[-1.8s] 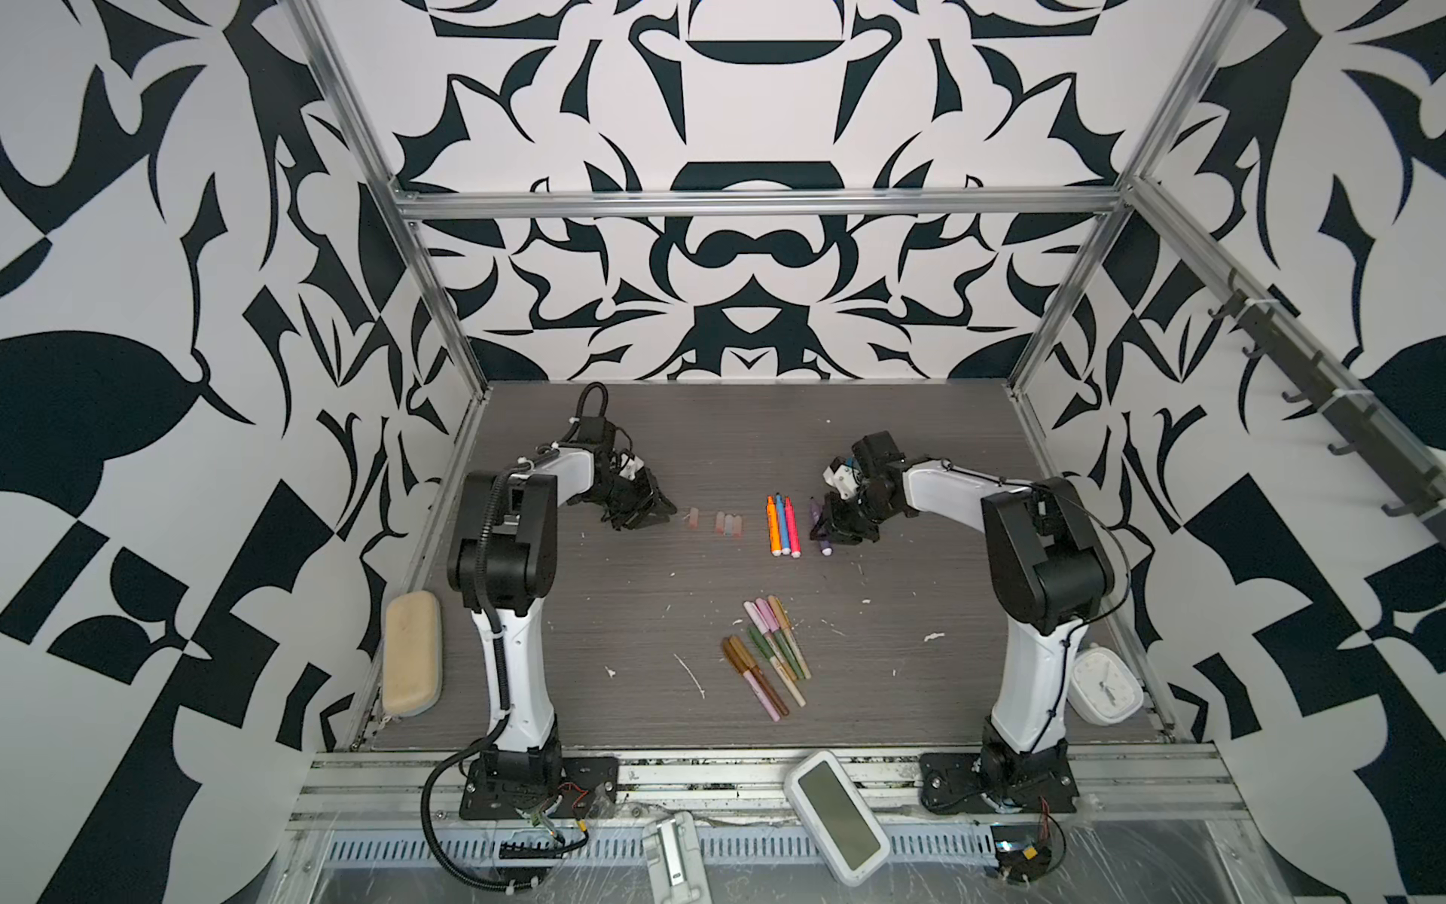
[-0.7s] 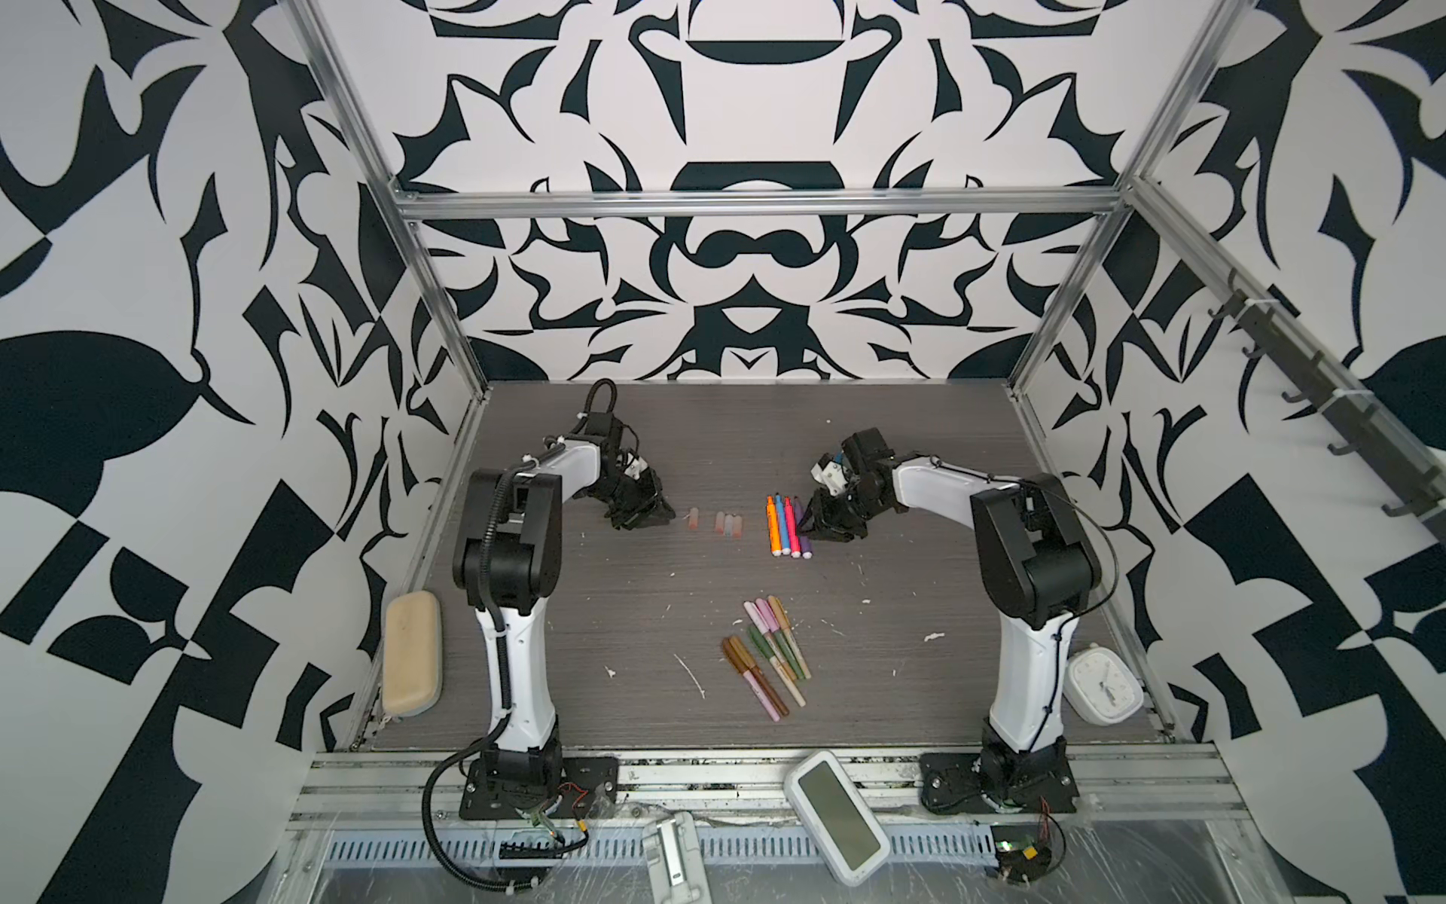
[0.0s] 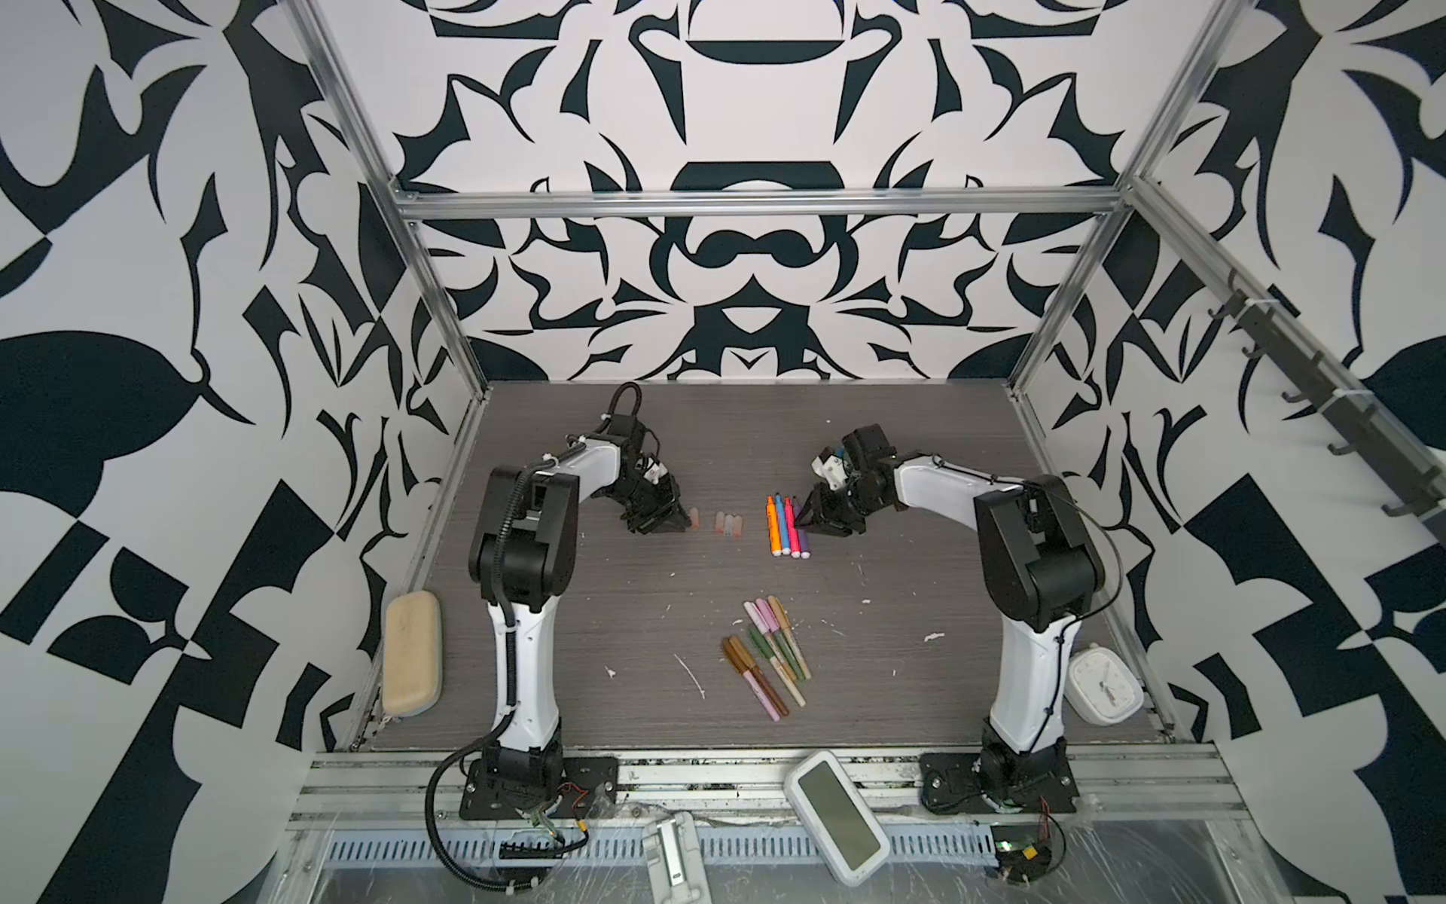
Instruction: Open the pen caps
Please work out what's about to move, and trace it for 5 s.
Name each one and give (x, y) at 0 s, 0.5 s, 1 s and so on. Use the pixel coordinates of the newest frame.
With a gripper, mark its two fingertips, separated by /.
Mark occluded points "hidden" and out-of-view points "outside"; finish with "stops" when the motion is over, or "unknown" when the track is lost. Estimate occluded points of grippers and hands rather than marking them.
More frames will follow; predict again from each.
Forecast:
robot's right gripper: (796, 524)/(807, 528) (809, 526)/(815, 528) (811, 531)/(817, 533) (812, 535)/(818, 537) (815, 539)/(820, 541) (814, 538)/(820, 541) (809, 537)/(816, 540) (808, 538)/(812, 539) (805, 538)/(810, 540) (832, 545)/(837, 547) (811, 641)/(821, 636)

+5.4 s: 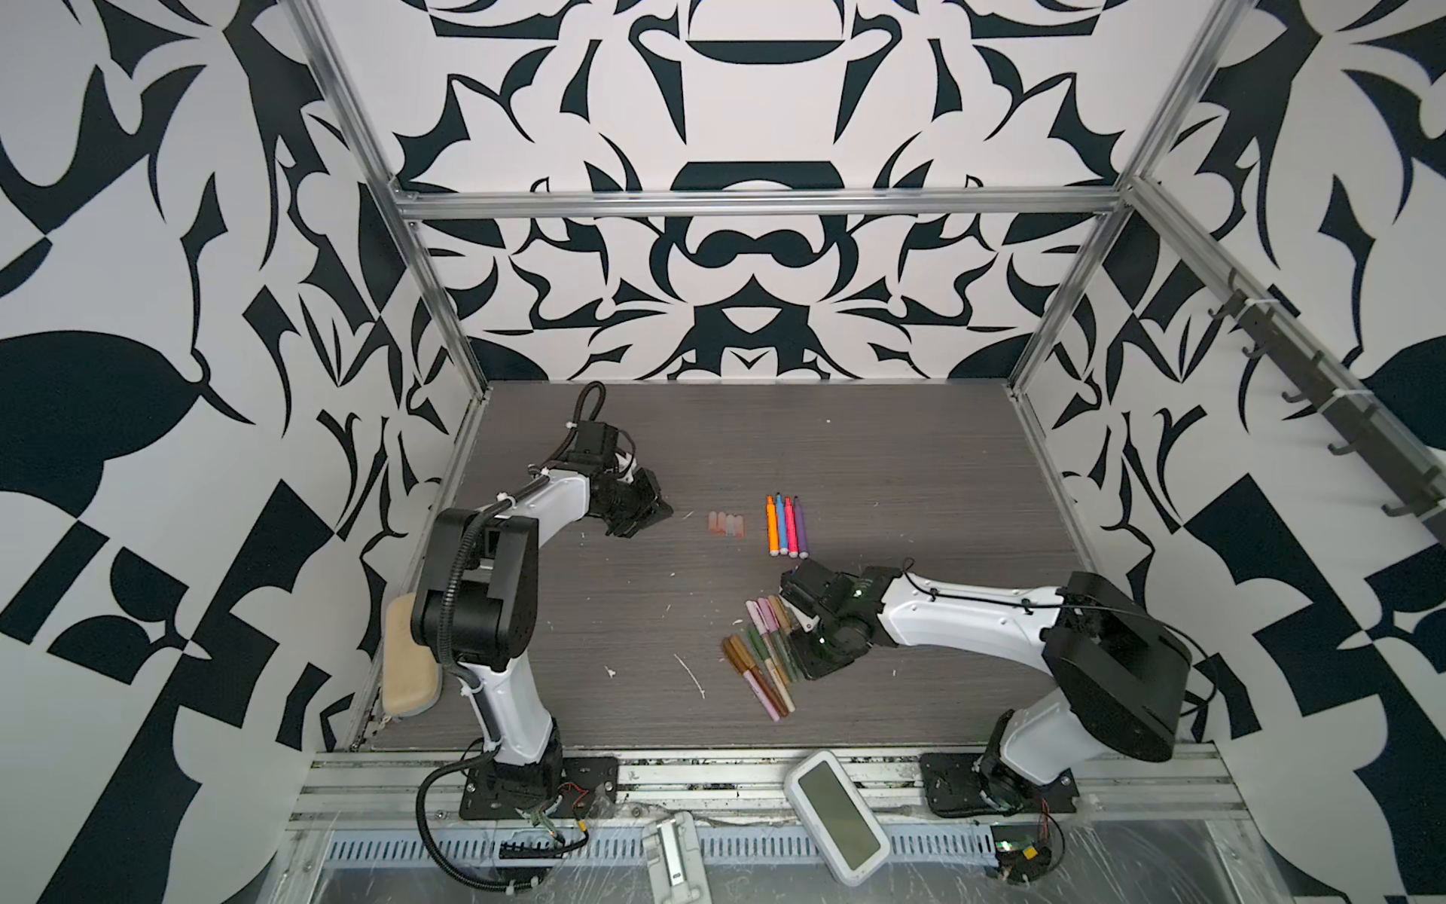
pale green pen with tan end: (791, 642) (791, 639) (787, 619) (779, 572) (771, 552) (765, 543) (761, 545) (776, 540) (822, 513) (819, 525) (819, 529)
tan pen cap: (777, 610) hidden hidden (759, 531) (755, 525) (752, 518) (742, 498) (710, 478) (671, 490) (678, 510) (681, 516)
robot's left gripper: (671, 512)/(671, 512) (673, 511)/(673, 511) (712, 516)/(718, 510) (750, 522)/(758, 517) (753, 522)/(762, 517) (759, 514)/(760, 512) (755, 512)/(758, 510) (655, 429)/(658, 427) (670, 486)/(673, 485) (679, 508)/(682, 507) (681, 515)/(685, 515)
robot's right gripper: (802, 666)/(813, 661) (805, 652)/(816, 648) (808, 646)/(811, 644) (786, 585)/(789, 585) (772, 563)/(774, 563) (766, 556)/(768, 557) (759, 549)/(761, 549) (773, 585)/(776, 585) (820, 518)/(823, 519) (813, 525)/(815, 525) (813, 536)/(817, 538)

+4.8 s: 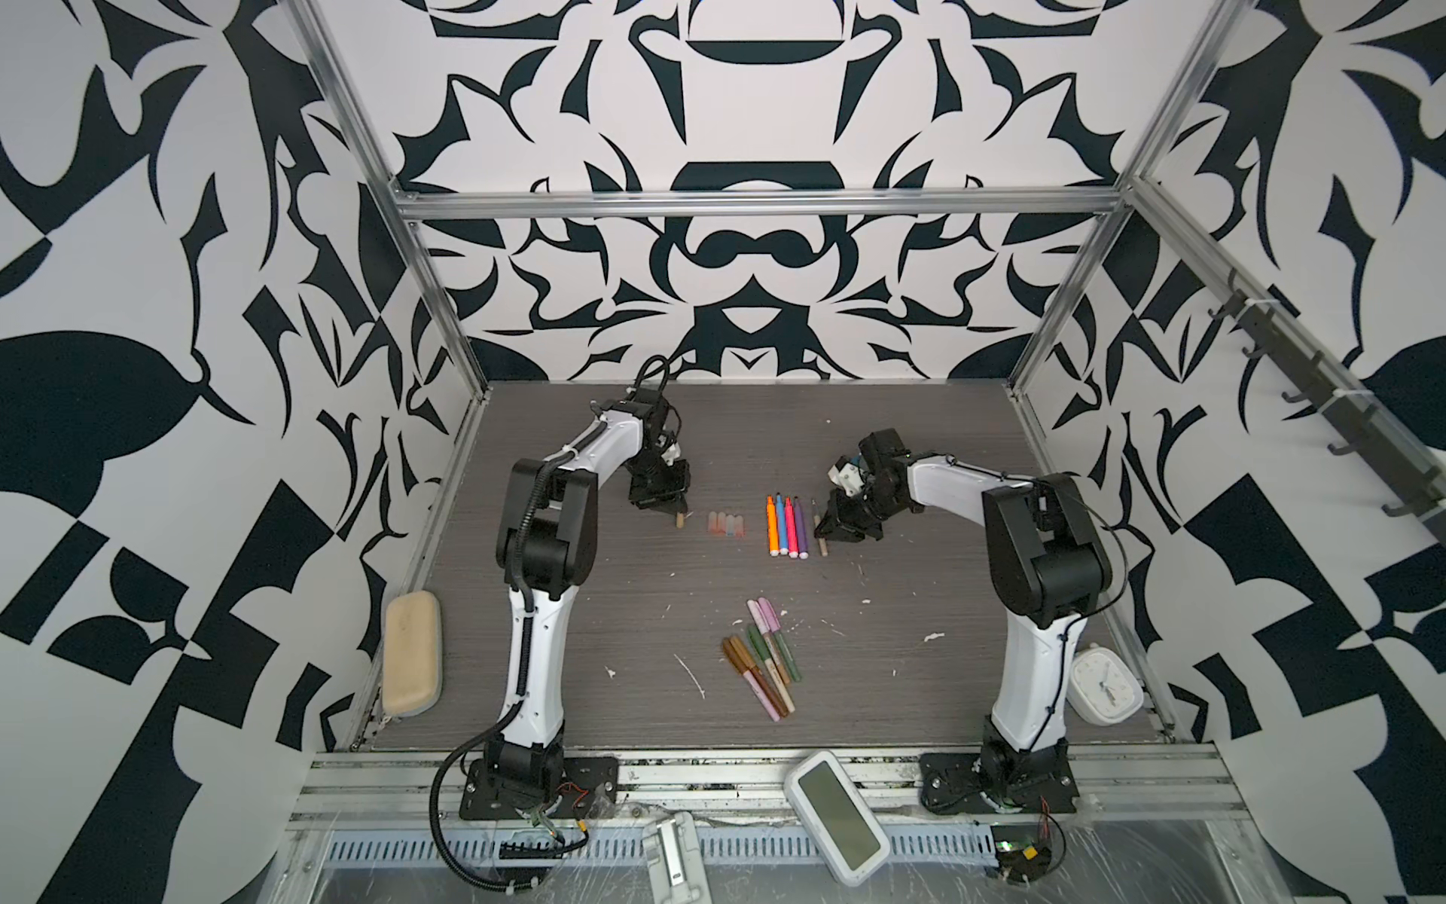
green pen: (782, 644) (782, 644) (782, 644) (782, 644) (782, 644) (782, 644) (782, 644) (782, 644) (782, 644) (786, 636) (782, 544)
pink pen cap: (766, 615) (766, 615) (766, 615) (766, 615) (766, 615) (766, 615) (766, 615) (766, 615) (766, 615) (770, 606) (766, 517)
robot's left gripper: (681, 512)/(684, 511) (682, 516)/(686, 516) (685, 516)/(689, 515) (688, 515)/(692, 514) (689, 513)/(701, 511) (696, 518)/(707, 515) (698, 518)/(710, 516) (691, 511)/(703, 507) (684, 468)/(694, 462) (699, 472)/(708, 464) (748, 502)/(758, 493)
robot's right gripper: (815, 535)/(818, 536) (807, 533)/(818, 538) (798, 528)/(816, 538) (799, 527)/(817, 538) (805, 534)/(824, 544) (823, 532)/(843, 540) (788, 595)/(807, 591) (776, 637)/(791, 631) (790, 666)/(800, 661) (799, 656)/(801, 655) (786, 571)/(788, 571)

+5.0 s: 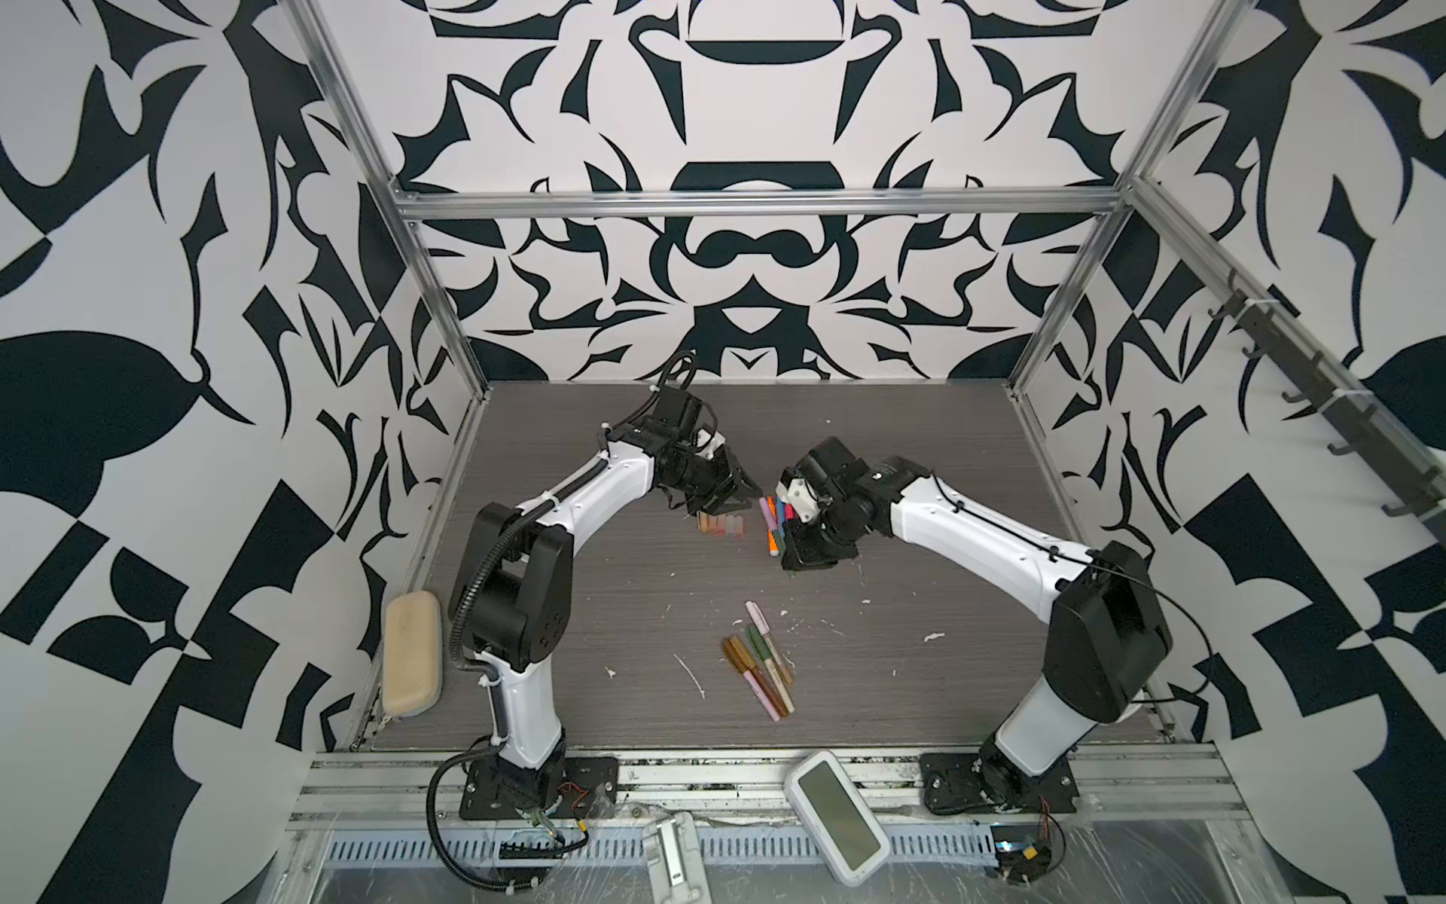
green pen: (782, 538) (768, 531) (764, 520) (786, 545) (813, 560) (854, 533) (839, 527) (821, 531) stops
pink pen cap: (766, 511) (752, 504) (750, 495) (705, 462) (668, 446) (666, 497) (669, 506) (669, 504) (669, 506) (678, 508) (691, 513)
robot's left gripper: (750, 502)/(760, 493) (751, 506)/(761, 496) (759, 492)/(762, 489) (752, 475)/(756, 471) (681, 465)/(684, 461) (673, 500)/(677, 497) (673, 509)/(677, 506) (673, 506)/(677, 503) (673, 510)/(677, 507) (685, 513)/(689, 510) (692, 516)/(701, 510)
robot's right gripper: (784, 567)/(787, 566) (766, 551)/(768, 550) (750, 529)/(769, 530) (754, 530)/(758, 530) (808, 555)/(811, 557) (846, 533)/(850, 534) (832, 531)/(835, 532) stops

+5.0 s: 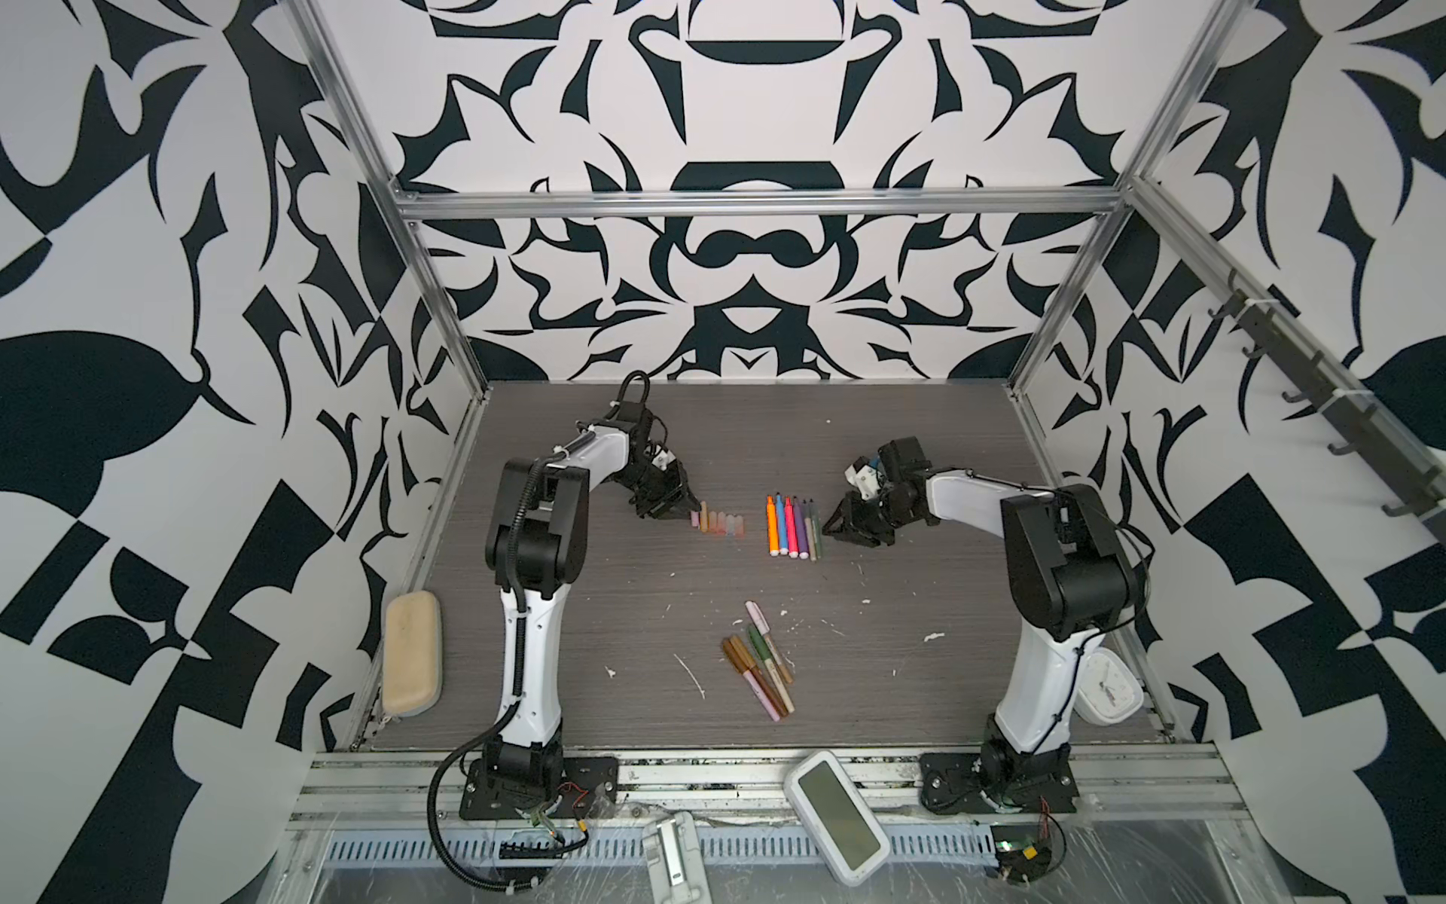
tan pen: (773, 644) (773, 644) (773, 644) (772, 644) (770, 643) (771, 628) (772, 552) (769, 542) (764, 536) (764, 532) (793, 591)
pale pink pen cap: (755, 615) (755, 615) (755, 615) (754, 615) (752, 617) (753, 603) (754, 523) (753, 514) (751, 511) (750, 505) (705, 462)
robot's left gripper: (692, 516)/(701, 510) (691, 516)/(700, 509) (687, 494)/(694, 488) (681, 502)/(688, 496) (678, 516)/(685, 510) (684, 511)/(690, 504) (744, 507)/(753, 500) (752, 508)/(761, 501) (756, 501)/(759, 498) (756, 499)/(760, 496) (737, 472)/(740, 468)
robot's right gripper: (823, 533)/(834, 537) (822, 533)/(834, 538) (822, 562)/(835, 561) (786, 665)/(797, 657) (785, 668)/(794, 662) (788, 659)/(791, 657) (775, 567)/(778, 566) (771, 554)/(774, 553) (767, 547)/(777, 546) (752, 531)/(761, 532) (767, 560)/(769, 560)

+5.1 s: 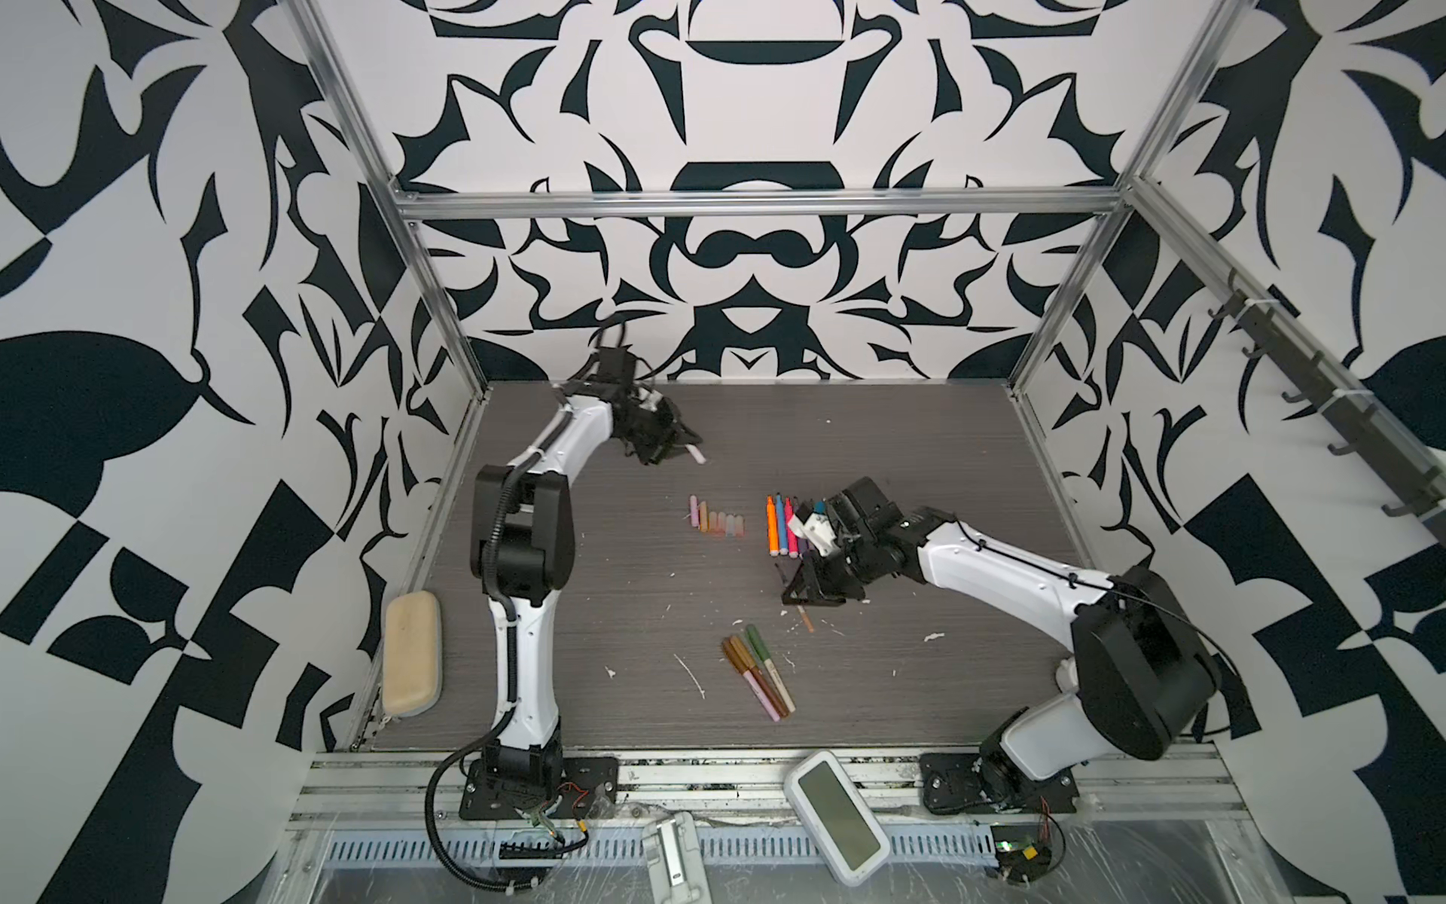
tan pen: (800, 606) (822, 583) (826, 576) (828, 570) (834, 548) (839, 527) (824, 527) stops
pale pink pen cap: (694, 452) (664, 488) (668, 510) (680, 514) stops
robot's left gripper: (701, 447)/(704, 443) (665, 482)/(669, 480) (672, 506)/(676, 505) (679, 510)/(688, 506) (680, 510)/(690, 506) (682, 494)/(690, 488) (677, 482)/(684, 476) (675, 484)/(683, 478) (665, 488)/(671, 482) stops
robot's right gripper: (785, 597)/(788, 597) (808, 576)/(811, 576) (810, 571)/(813, 572) (810, 568)/(813, 568) (825, 536)/(828, 537) (831, 530)/(834, 531) (821, 519)/(831, 523) (823, 525)/(835, 530) (786, 615)/(798, 611) (774, 682)/(784, 674) (784, 687)/(788, 683)

